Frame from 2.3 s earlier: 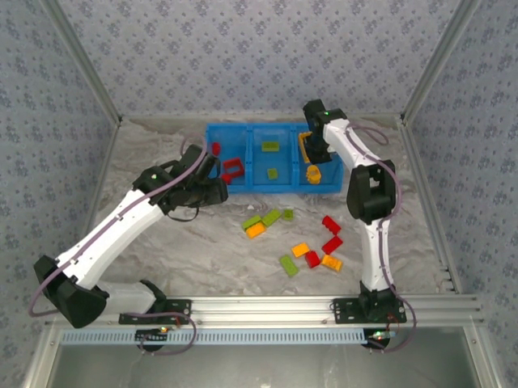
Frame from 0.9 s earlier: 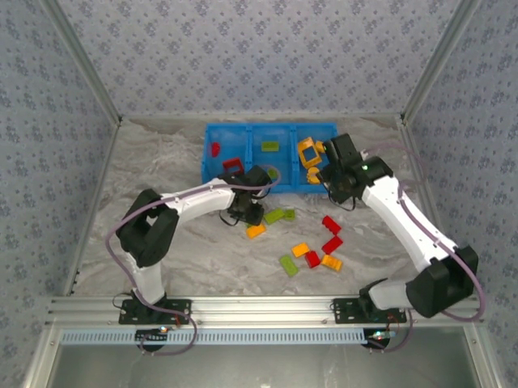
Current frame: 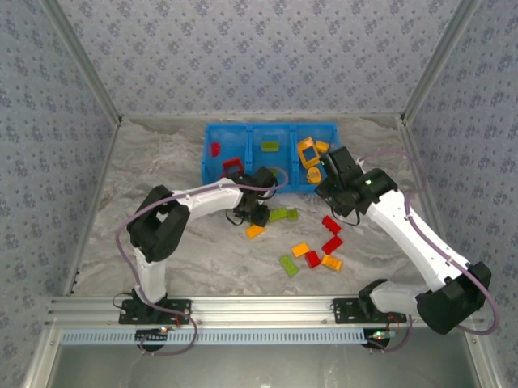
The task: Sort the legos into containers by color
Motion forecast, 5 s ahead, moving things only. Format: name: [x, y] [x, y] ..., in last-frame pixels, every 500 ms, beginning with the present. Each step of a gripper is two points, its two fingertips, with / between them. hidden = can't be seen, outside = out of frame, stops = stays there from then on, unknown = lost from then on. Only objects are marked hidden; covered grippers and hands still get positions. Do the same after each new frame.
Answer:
narrow green brick: [255, 221] [254, 219] hidden hidden [279, 164] stops
small square green brick: [292, 214] [292, 214] [292, 214] [292, 214] [292, 214] hidden hidden hidden hidden [271, 162] [270, 162]
robot's left gripper: [248, 217]/[260, 222] [251, 207]/[256, 209] [272, 149]/[277, 149] [271, 163]/[277, 163] [269, 165]/[282, 165] [246, 160]/[264, 158] [211, 219]/[230, 215] [208, 235]/[227, 232] [209, 248]/[228, 249] [216, 244]/[234, 245] [254, 241]/[270, 248]
robot's right gripper: [323, 192]/[334, 202] [318, 202]/[331, 210] [313, 205]/[327, 211] [334, 221]/[352, 228] [309, 228]/[329, 228] [295, 227]/[316, 226] [286, 216]/[303, 215] [284, 210]/[298, 209] [290, 215]/[297, 214] [272, 166]/[278, 166] [264, 157]/[276, 159]

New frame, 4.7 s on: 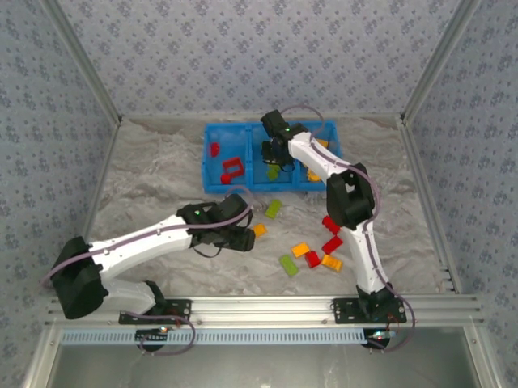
notched red brick: [331, 225] [331, 225] [331, 225] [331, 225] [331, 225] [331, 225] [328, 224] [315, 216] hidden [231, 152] [230, 155]
robot's left gripper: [232, 239]/[248, 242] [272, 244]/[288, 256] [310, 234]/[330, 238] [310, 228]/[331, 228] [319, 220]/[338, 214] [321, 229]/[338, 223] [327, 227]/[333, 225] [279, 187]/[285, 184] [216, 155]/[221, 152] [227, 149]/[231, 146] [226, 152]/[232, 150]
robot's right gripper: [269, 160]/[275, 161] [265, 151]/[279, 153] [342, 162]/[361, 169] [379, 186]/[400, 198] [380, 186]/[403, 196] [381, 189]/[404, 200] [379, 191]/[402, 201] [364, 196]/[384, 202] [322, 205]/[342, 208] [327, 228]/[345, 235] [325, 253]/[345, 266]

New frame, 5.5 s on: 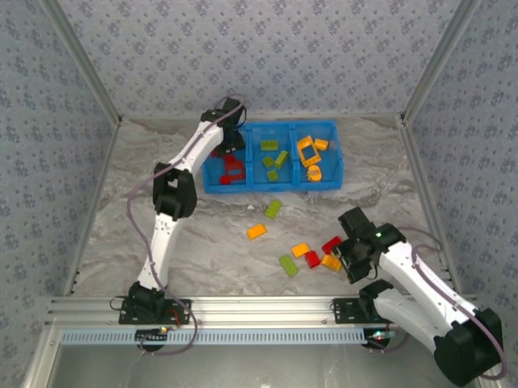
curved orange brick: [332, 263] [332, 263] [330, 265] [329, 265] [331, 200] [324, 167] [324, 165] [327, 169] stops
robot's left gripper: [224, 153]/[236, 148] [232, 146]/[249, 141] [220, 182]/[238, 179] [215, 209]/[234, 208] [222, 219]/[241, 221] [234, 228]/[251, 232] [247, 223]/[264, 228] [251, 220]/[268, 225] [310, 223]/[325, 235] [328, 229]/[340, 245] [327, 235]/[337, 248]
robot's right gripper: [337, 258]/[347, 276] [340, 259]/[340, 279] [334, 262]/[334, 279] [333, 265]/[334, 274] [344, 199]/[346, 209] [322, 151]/[329, 154] [323, 159]/[333, 160] [323, 148]/[337, 150] [358, 177]/[379, 190] [367, 205]/[389, 220] [371, 205]/[391, 220]

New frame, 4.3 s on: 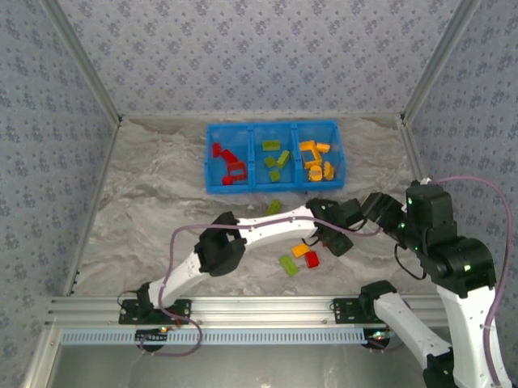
long red brick: [332, 240] [332, 240] hidden hidden hidden [236, 146] [238, 148] [240, 150] stops
long orange brick: hidden hidden hidden [257, 231] [257, 231] [257, 231] [257, 231] [257, 231] [257, 231] [260, 230] [316, 174]
robot's left gripper: [327, 231]/[340, 246] [327, 232]/[339, 247] [326, 237]/[333, 246] [303, 206]/[310, 211] [220, 150]/[228, 149] [231, 146]/[238, 144] [228, 152]/[241, 148] [219, 145]/[235, 137] [206, 162]/[223, 153] [196, 198]/[215, 190] [222, 220]/[241, 219]
robot's right gripper: [369, 202]/[390, 217] [371, 205]/[392, 220] [371, 204]/[391, 219] [366, 195]/[384, 208] [306, 196]/[325, 202] [283, 224]/[302, 223] [255, 226]/[270, 215] [258, 237]/[267, 217] [252, 233]/[258, 217] [255, 231]/[259, 224] [312, 175]/[320, 174]

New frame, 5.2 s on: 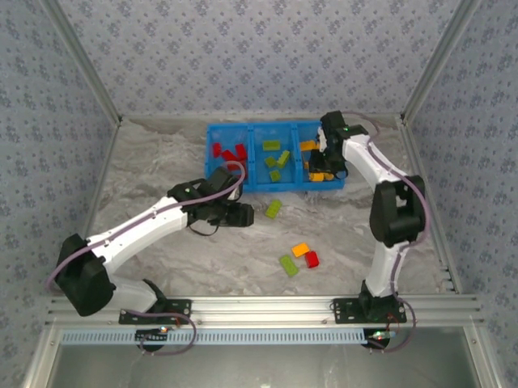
square red brick: [312, 259] [312, 259] [312, 259] [312, 259] [313, 259] [310, 250] [286, 207] [250, 182] [221, 164] [219, 170] [219, 170]
robot's left gripper: [230, 220]/[248, 220] [260, 228]/[276, 235] [297, 245]/[313, 257] [302, 252]/[325, 255] [303, 265]/[321, 262] [311, 260]/[319, 259] [264, 192]/[273, 189] [212, 162]/[219, 161] [214, 166]/[221, 166] [214, 164]/[229, 164] [219, 168]/[242, 167]
robot's right gripper: [313, 171]/[321, 172] [306, 163]/[315, 166] [311, 156]/[325, 161] [356, 142]/[379, 148] [364, 154]/[389, 161] [363, 160]/[387, 166] [361, 180]/[382, 184] [306, 213]/[325, 212] [305, 218]/[324, 216] [299, 233]/[321, 235] [296, 237]/[310, 253]

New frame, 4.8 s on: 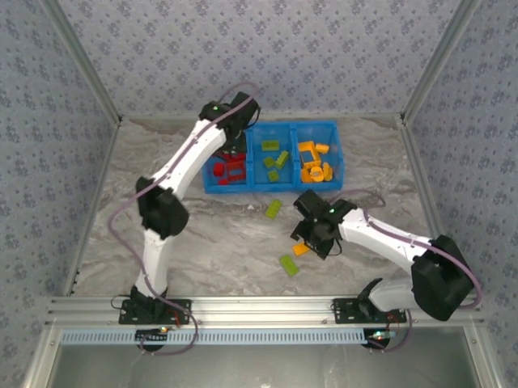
short orange brick: [301, 248] [301, 248] [303, 238] [315, 158] [316, 156] stops
flat green brick: [289, 265] [289, 265] [289, 265] [289, 265] [289, 265] [289, 265] [289, 265] [288, 265] [281, 249] [266, 167] [266, 161]
robot's left gripper: [215, 151]/[234, 149] [208, 210]/[230, 211] [209, 211]/[231, 211] [242, 240]/[260, 246] [269, 246]/[285, 255] [272, 254]/[292, 259] [269, 270]/[292, 266] [279, 275]/[296, 267] [275, 263]/[283, 260] [258, 169]/[266, 168] [262, 164]/[269, 163]
robot's right gripper: [298, 240]/[315, 252] [295, 239]/[306, 254] [303, 236]/[306, 241] [318, 151]/[323, 154] [325, 154]/[330, 154] [309, 139]/[327, 138] [335, 117]/[360, 121] [333, 147]/[357, 150] [342, 161]/[366, 165] [317, 224]/[336, 227] [310, 220]/[329, 223]

